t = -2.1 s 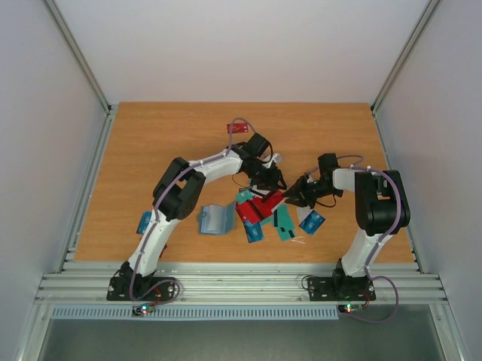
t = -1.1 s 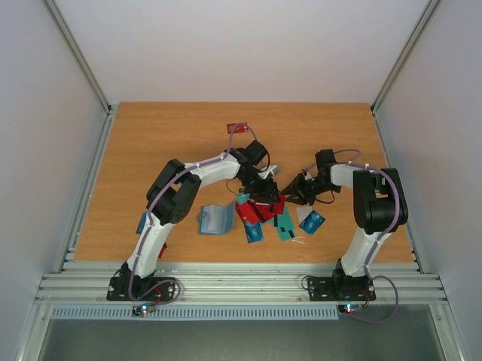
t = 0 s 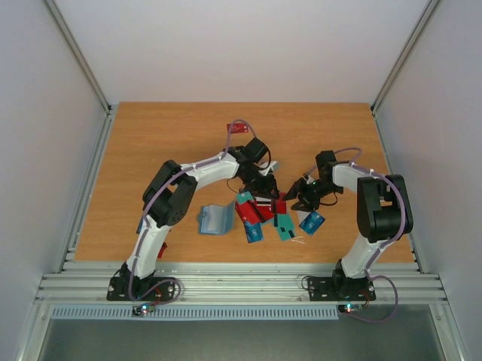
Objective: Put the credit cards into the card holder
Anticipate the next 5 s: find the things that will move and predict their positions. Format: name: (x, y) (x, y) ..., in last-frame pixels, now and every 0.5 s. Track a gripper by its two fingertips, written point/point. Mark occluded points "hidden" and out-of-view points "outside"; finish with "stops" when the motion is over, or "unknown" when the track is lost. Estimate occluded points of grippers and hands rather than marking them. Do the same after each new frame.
red card with black stripe: (279, 203) (279, 203) (279, 203) (279, 203) (279, 203) (278, 202) (277, 203) (273, 206) (266, 206) stops
blue credit card: (254, 231) (254, 231) (254, 231) (254, 231) (254, 231) (252, 232) (250, 232) (246, 232) (242, 233) stops
robot's left gripper: (272, 198)/(279, 198) (274, 206)/(279, 206) (273, 209)/(277, 210) (273, 210)/(277, 210) (273, 210)/(277, 211) (274, 210)/(277, 211) (272, 212)/(276, 212) (273, 215)/(276, 215) (268, 214)/(272, 215) (246, 199)/(254, 201) (247, 201)/(254, 202)
robot's right gripper: (283, 200)/(291, 208) (282, 199)/(291, 207) (281, 197)/(290, 207) (278, 190)/(287, 198) (277, 193)/(284, 200) (278, 196)/(284, 201) (278, 199)/(282, 202) (275, 203)/(277, 205) (271, 209)/(271, 209) (272, 209)/(272, 209) (272, 203)/(279, 210)

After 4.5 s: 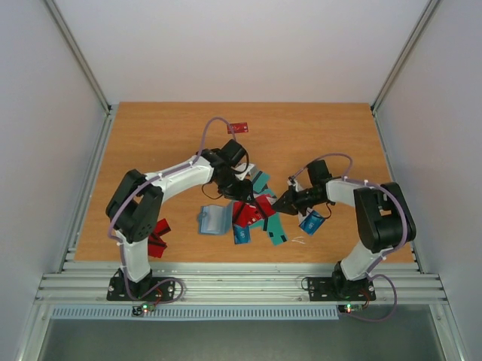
red card with black stripe: (265, 206) (265, 206) (265, 206) (265, 206) (265, 206) (265, 206) (265, 206) (267, 207) (269, 210) (275, 211) (275, 210)
robot's left gripper: (245, 200)/(253, 202) (247, 201)/(254, 202) (255, 202)/(260, 203) (256, 203)/(261, 203) (261, 205)/(265, 205) (254, 204)/(261, 205) (254, 210)/(261, 211) (257, 211)/(264, 211) (261, 212)/(267, 211) (266, 215)/(272, 215) (260, 208)/(268, 209)
robot's right gripper: (272, 208)/(273, 209) (272, 204)/(280, 211) (273, 208)/(282, 215) (271, 208)/(280, 217) (268, 205)/(277, 214) (269, 201)/(278, 209) (267, 199)/(276, 207) (264, 204)/(273, 211) (263, 207)/(270, 215) (271, 206)/(280, 213) (282, 209)/(293, 216)

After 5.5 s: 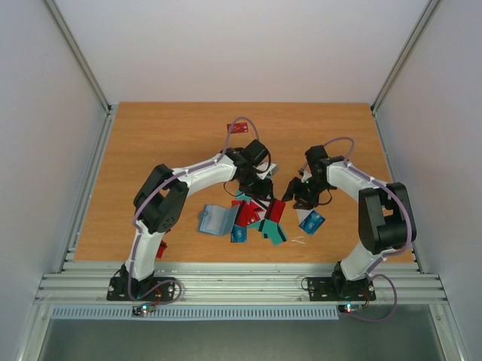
red card with black stripe: (276, 211) (276, 211) (276, 211) (276, 210) (276, 210) (276, 210) (276, 210) (276, 210) (276, 209) (273, 205) (272, 196)
robot's left gripper: (265, 199)/(272, 201) (264, 218)/(267, 220) (267, 220)/(269, 221) (268, 221)/(270, 222) (264, 222)/(267, 223) (266, 215)/(269, 216) (266, 217)/(269, 218) (267, 219)/(270, 220) (268, 219)/(271, 221) (268, 219)/(271, 221) (262, 199)/(268, 202)
robot's right gripper: (283, 201)/(294, 207) (281, 190)/(291, 196) (281, 196)/(290, 202) (278, 198)/(287, 204) (278, 199)/(287, 204) (280, 197)/(290, 203) (280, 195)/(292, 201) (277, 198)/(288, 206) (273, 198)/(281, 205) (275, 204)/(275, 204) (276, 195)/(276, 195)

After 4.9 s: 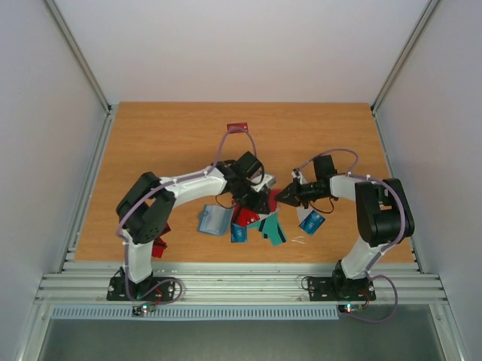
red card with black stripe: (273, 200) (267, 178) (244, 175) (240, 174) (237, 173) (234, 172) (239, 180) (244, 188) (247, 192) (248, 191) (244, 182)
robot's left gripper: (263, 210)/(268, 212) (233, 175)/(244, 177) (220, 178)/(228, 178) (228, 177)/(229, 176) (229, 173)/(229, 173) (227, 175)/(230, 172) (206, 210)/(218, 208) (208, 220)/(221, 219) (208, 223)/(222, 223) (215, 219)/(228, 220) (224, 220)/(237, 221)
robot's right gripper: (275, 198)/(275, 199) (272, 176)/(272, 176) (249, 174)/(249, 174) (238, 169)/(238, 169) (236, 167)/(237, 169) (236, 171)/(236, 171) (244, 186)/(244, 186) (247, 191)/(247, 191) (248, 192)/(248, 192) (249, 192)/(249, 192) (244, 181)/(244, 181)

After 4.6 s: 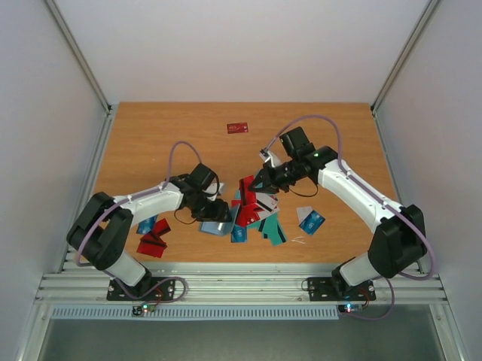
red card with black stripe: (248, 190) (242, 179) (241, 183) (241, 194) (241, 205) (240, 214) (239, 217) (237, 221) (237, 224) (235, 225) (233, 224)
robot's left gripper: (217, 219)/(231, 220) (226, 220)/(239, 222) (236, 219)/(247, 221) (239, 221)/(249, 224) (237, 225)/(249, 227) (228, 213)/(238, 214) (211, 227)/(219, 229) (212, 229)/(217, 230) (209, 229)/(215, 229) (200, 232)/(207, 233) (199, 235)/(206, 235)
robot's right gripper: (249, 190)/(249, 190) (242, 178)/(242, 178) (240, 185)/(240, 185) (236, 196)/(236, 196) (237, 203)/(237, 203) (240, 211)/(240, 211) (240, 214)/(240, 214) (236, 218)/(236, 218) (237, 222)/(237, 222) stops

